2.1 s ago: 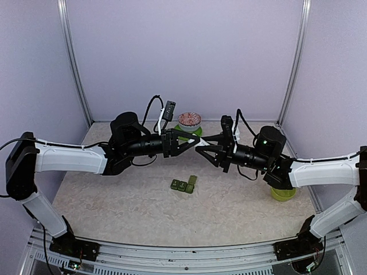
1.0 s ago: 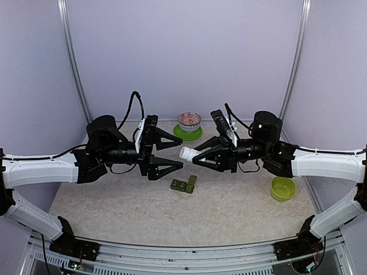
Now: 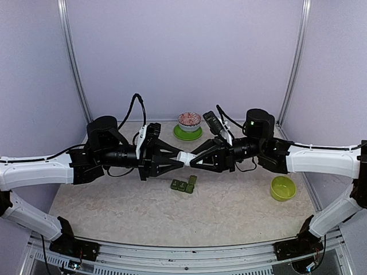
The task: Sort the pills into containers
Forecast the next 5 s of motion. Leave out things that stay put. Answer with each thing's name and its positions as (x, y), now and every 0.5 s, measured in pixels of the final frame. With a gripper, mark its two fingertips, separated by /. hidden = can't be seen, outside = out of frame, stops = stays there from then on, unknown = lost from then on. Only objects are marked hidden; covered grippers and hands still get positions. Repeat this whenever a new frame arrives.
white pill bottle: (189, 159) (195, 151) (195, 150) (194, 148) (196, 146) (201, 143) (198, 145) (196, 148) (194, 148) (196, 147) (199, 146)
white bottle cap: (181, 157) (187, 148) (186, 146) (184, 143) (186, 141) (191, 137) (189, 139) (186, 142) (184, 143) (185, 141) (187, 138)
robot's left gripper: (183, 154)/(183, 164) (188, 147)/(190, 154) (185, 131)/(191, 144) (193, 132)/(197, 141) (196, 132)/(199, 139) (196, 134)/(199, 141) (194, 132)/(198, 139) (194, 132)/(198, 138) (195, 133)/(198, 139) (195, 133)/(198, 138) (194, 133)/(196, 135)
robot's right gripper: (190, 163)/(188, 159) (196, 155)/(195, 149) (199, 150)/(199, 143) (190, 149)/(192, 144) (189, 148)/(191, 143) (195, 144)/(198, 139) (197, 145)/(199, 139) (188, 153)/(191, 148) (189, 150)/(192, 145) (193, 147)/(196, 142) (194, 146)/(197, 141)

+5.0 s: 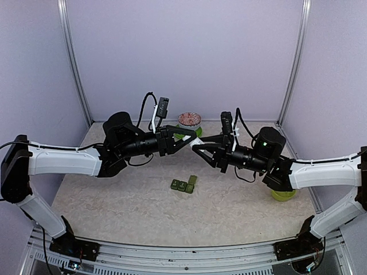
white pill bottle: (200, 146) (200, 146) (200, 146) (197, 143) (198, 144) (203, 147) (209, 150) (215, 151) (217, 154) (218, 163) (211, 173)
white bottle cap: (187, 138) (187, 138) (187, 138) (185, 135) (178, 134) (168, 135) (160, 143) (157, 159) hidden hidden hidden
robot's left gripper: (194, 133)/(196, 135) (194, 133)/(195, 135) (193, 133)/(195, 134) (189, 131)/(192, 130) (187, 128)/(190, 127) (172, 114)/(176, 112) (159, 139)/(164, 138) (154, 163)/(159, 163) (153, 171)/(160, 171) (151, 171)/(163, 173) (151, 152)/(171, 153)
robot's right gripper: (194, 146)/(197, 141) (194, 146)/(197, 141) (194, 147)/(197, 142) (192, 145)/(195, 140) (191, 144)/(194, 138) (195, 154)/(198, 148) (206, 155)/(208, 147) (214, 154)/(216, 146) (214, 156)/(216, 148) (215, 167)/(218, 159) (208, 176)/(210, 170)

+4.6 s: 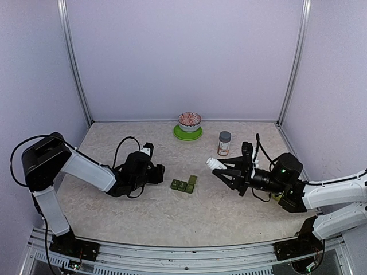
white pill bottle: (217, 166) (209, 176) (204, 180) (201, 182) (200, 184) stops
robot's left gripper: (150, 167)/(164, 168) (152, 153)/(172, 155) (155, 156)/(174, 159) (163, 161)/(181, 168) (166, 166)/(181, 173) (166, 169)/(181, 176) (167, 169)/(182, 176) (169, 170)/(184, 178) (171, 170)/(186, 180) stops
robot's right gripper: (214, 170)/(217, 162) (205, 180)/(208, 174) (199, 182)/(202, 177) (197, 183)/(200, 178) (196, 187)/(199, 182) (196, 189)/(199, 184) stops

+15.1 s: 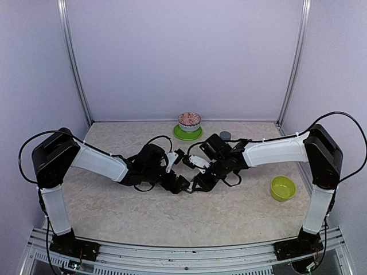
white pill bottle: (197, 184) (195, 184) (193, 185) (197, 187) (202, 177) (218, 168) (232, 161) (224, 175) (219, 182) stops
robot's left gripper: (174, 174)/(189, 185) (172, 171)/(187, 181) (166, 168)/(182, 177) (165, 166)/(181, 175) (160, 165)/(177, 173) (157, 166)/(174, 173) (154, 172)/(171, 180) (158, 186)/(170, 192) (163, 187)/(169, 190) (164, 188)/(167, 190) (164, 189)/(166, 190)
robot's right gripper: (193, 189)/(197, 185) (191, 188)/(195, 184) (189, 189)/(192, 184) (194, 190)/(197, 185) (197, 181)/(201, 176) (213, 172)/(216, 164) (228, 166)/(231, 158) (225, 172)/(228, 164) (214, 189)/(216, 181) (215, 188)/(217, 180) (216, 186)/(218, 178)

